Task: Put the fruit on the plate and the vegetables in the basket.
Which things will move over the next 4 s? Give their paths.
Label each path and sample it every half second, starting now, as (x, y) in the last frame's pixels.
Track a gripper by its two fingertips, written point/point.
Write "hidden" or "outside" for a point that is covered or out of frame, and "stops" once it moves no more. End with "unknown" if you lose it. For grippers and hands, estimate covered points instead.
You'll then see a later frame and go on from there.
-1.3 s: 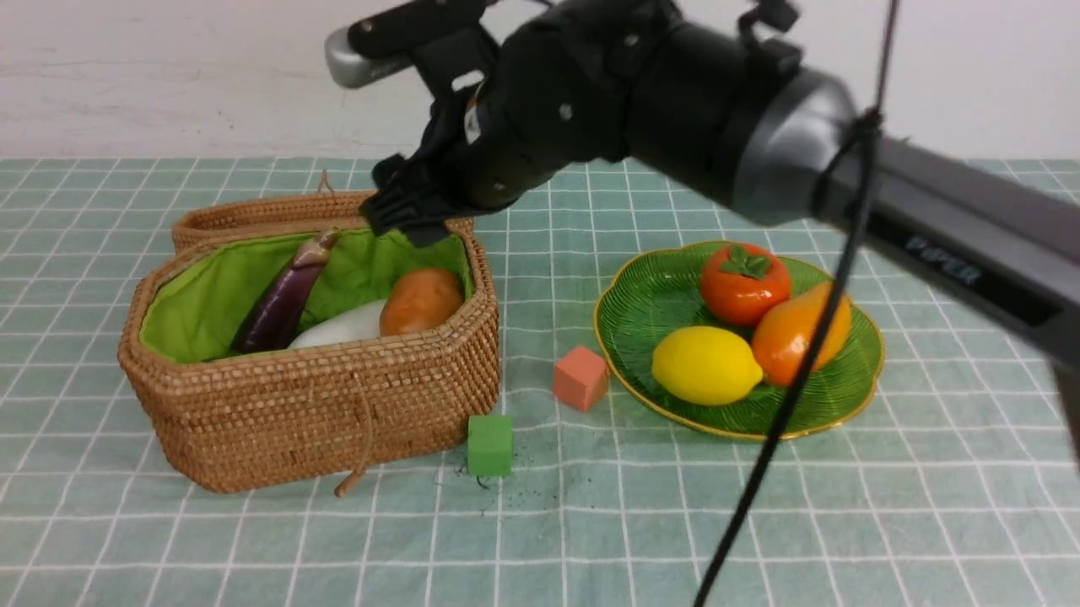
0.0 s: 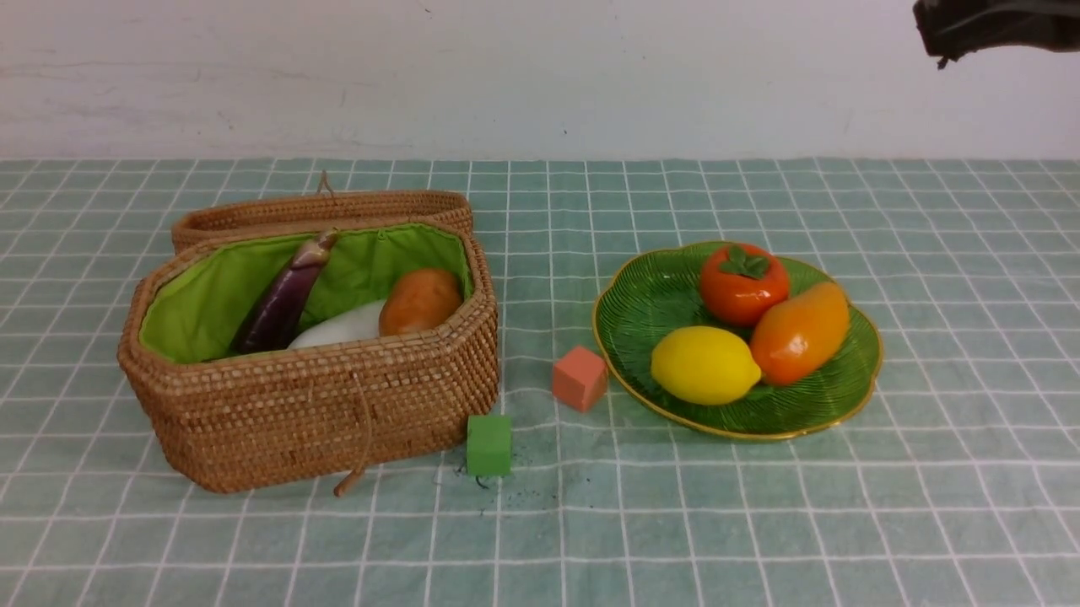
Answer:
robot's right gripper: (931, 22)/(933, 21) outside outside outside outside stops

